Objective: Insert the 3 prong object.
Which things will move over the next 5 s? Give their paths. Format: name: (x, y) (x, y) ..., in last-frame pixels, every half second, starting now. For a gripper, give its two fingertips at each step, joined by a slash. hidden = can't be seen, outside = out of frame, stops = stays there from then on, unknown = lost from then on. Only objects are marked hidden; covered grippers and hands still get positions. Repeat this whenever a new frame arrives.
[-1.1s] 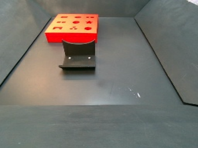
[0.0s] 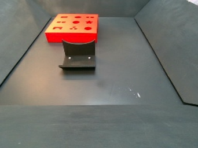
brown three-prong peg: hidden (84, 0) (80, 2) (74, 4) (69, 7) (67, 9) (68, 11) (69, 13) (68, 10) (68, 14) (67, 14)
robot gripper: outside outside outside outside (61, 3)/(71, 5) (61, 5)/(72, 7) (62, 9)/(74, 9) (63, 12)/(75, 12) (62, 8)/(74, 8) (61, 13)/(73, 12) (60, 13)/(73, 12)

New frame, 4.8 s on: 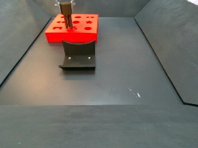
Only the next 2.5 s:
brown three-prong peg: (67, 14) (67, 13) (71, 13) (71, 15) (73, 18) (74, 20)
robot gripper: (60, 13)/(72, 12) (61, 12)/(73, 11) (64, 12)/(76, 11) (65, 14)/(77, 13) (67, 17)/(78, 16) (67, 19)/(79, 19)

